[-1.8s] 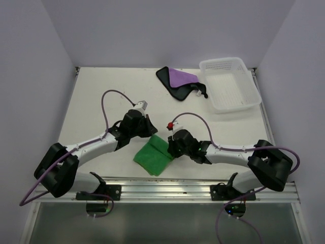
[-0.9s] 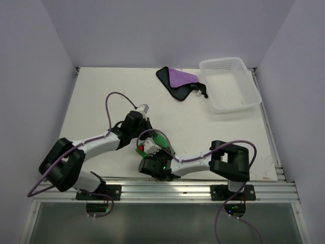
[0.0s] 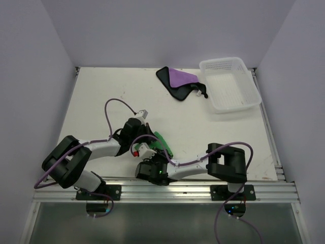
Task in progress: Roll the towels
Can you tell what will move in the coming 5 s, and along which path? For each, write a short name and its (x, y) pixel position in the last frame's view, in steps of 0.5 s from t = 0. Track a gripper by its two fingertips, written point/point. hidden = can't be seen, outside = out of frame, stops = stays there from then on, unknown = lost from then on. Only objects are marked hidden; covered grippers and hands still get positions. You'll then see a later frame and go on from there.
green towel: (154, 149) (153, 150) (153, 151) (152, 151) (154, 150) (157, 147) (159, 145) stops
robot's left gripper: (157, 138)/(157, 138) (157, 138)/(157, 138) (157, 139)/(157, 139) (156, 140)/(156, 140) (155, 140)/(155, 140) (159, 135)/(159, 135) (160, 133)/(160, 133) (162, 133)/(162, 133) (163, 136)/(163, 136) stops
robot's right gripper: (162, 152)/(165, 149) (160, 154)/(167, 148) (165, 149)/(175, 146) (161, 154)/(171, 152) (163, 154)/(167, 152) (172, 149)/(176, 147) (171, 148)/(174, 146) (168, 148)/(171, 146) (167, 149)/(169, 147) (167, 151)/(172, 147) (165, 153)/(173, 148)

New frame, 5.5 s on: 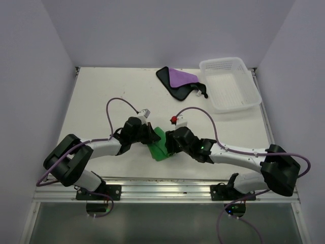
robot's left gripper: (160, 138)/(160, 138) (156, 141)/(156, 141) (152, 147)/(152, 147) (149, 149)/(149, 149) (146, 145)/(146, 145) (151, 138)/(151, 138) (153, 137)/(153, 137) (153, 136)/(153, 136) (152, 136)/(152, 136) (150, 136)/(150, 136) (139, 125)/(139, 125)
robot's right gripper: (165, 145)/(174, 142) (163, 148)/(172, 145) (160, 153)/(170, 149) (158, 154)/(163, 152) (163, 151)/(168, 148) (163, 151)/(167, 149) (160, 155)/(169, 149) (155, 149)/(169, 141) (152, 151)/(164, 143) (151, 149)/(158, 145) (157, 148)/(163, 145)

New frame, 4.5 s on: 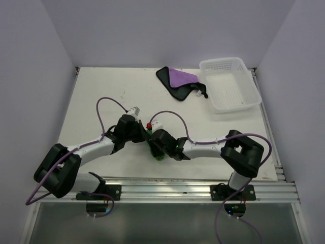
green towel: (155, 145) (160, 145) (175, 112) (203, 83) (222, 77) (226, 91) (228, 95) (229, 96) (229, 96) stops
robot's left gripper: (150, 136)/(150, 136) (137, 121)/(138, 121) (128, 109)/(128, 109) (126, 112)/(127, 111) (127, 115)/(127, 115) (129, 117)/(129, 117) (131, 117)/(131, 117) stops
robot's right gripper: (153, 149)/(159, 145) (159, 149)/(165, 145) (171, 125)/(177, 123) (205, 71)/(212, 72) (218, 78)/(224, 80) (224, 92)/(229, 95) (222, 96)/(230, 100) (221, 98)/(232, 103) (222, 97)/(231, 102) (225, 99)/(229, 102) (223, 97)/(232, 104)

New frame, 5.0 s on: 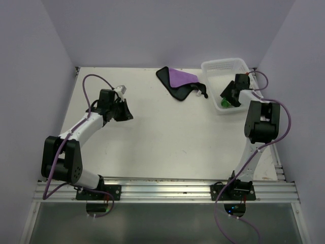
purple and black towel: (180, 83) (180, 83) (180, 83) (180, 83) (180, 83) (180, 84) (179, 84) (177, 90) (160, 123) (152, 136) (152, 136)
robot's left gripper: (133, 117)/(133, 117) (133, 118)/(133, 118) (133, 118)/(133, 118) (133, 117)/(134, 117) (132, 116)/(135, 116) (130, 114)/(133, 114) (130, 114)/(134, 114) (130, 114)/(134, 113) (122, 109)/(126, 109) (117, 110)/(123, 109) (129, 129)/(134, 128)
robot's right gripper: (223, 98)/(232, 104) (224, 96)/(235, 104) (226, 95)/(238, 103) (230, 92)/(242, 100) (213, 86)/(221, 89) (182, 95)/(191, 96) (174, 95)/(183, 96) (177, 100)/(177, 100) (149, 147)/(153, 145) (162, 133)/(170, 132) (187, 156)/(194, 156)

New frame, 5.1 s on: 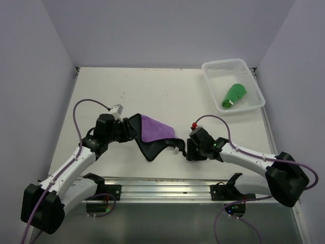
purple and black towel: (152, 136) (152, 136) (153, 136) (154, 136) (154, 135) (154, 119) (159, 98) (159, 114) (162, 131) (161, 135) (161, 130)
robot's left gripper: (133, 134)/(138, 133) (137, 153)/(142, 152) (145, 158)/(150, 158) (151, 156)/(153, 156) (147, 151)/(147, 151) (140, 116)/(140, 116) (140, 87)/(140, 87) (138, 113)/(138, 113) (138, 149)/(138, 149) (139, 152)/(139, 152) (140, 141)/(140, 141)
robot's right gripper: (187, 158)/(193, 158) (182, 155)/(184, 155) (184, 155)/(184, 155) (185, 157)/(185, 157) (185, 149)/(185, 149) (186, 121)/(186, 121) (188, 99)/(188, 99) (191, 109)/(191, 109) (195, 149)/(195, 149) (195, 157)/(195, 157) (192, 143)/(192, 143)

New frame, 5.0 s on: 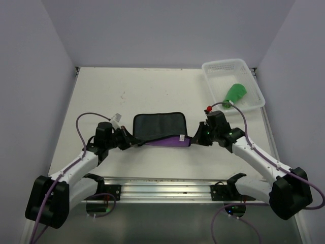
robot's left gripper: (140, 141)/(140, 141) (140, 135)/(140, 135) (139, 130)/(139, 130) (138, 130)/(138, 130) (138, 128)/(138, 128) (139, 128)/(139, 128) (134, 125)/(136, 124) (130, 122)/(132, 120) (125, 118)/(127, 117) (123, 116)/(125, 114) (134, 128)/(136, 128)
robot's right gripper: (191, 141)/(191, 141) (188, 131)/(188, 131) (185, 121)/(185, 121) (184, 119)/(184, 119) (185, 119)/(185, 119) (183, 118)/(183, 118) (183, 117)/(183, 117) (183, 117)/(183, 117) (183, 114)/(183, 114) (183, 113)/(191, 114) (182, 123)/(183, 123)

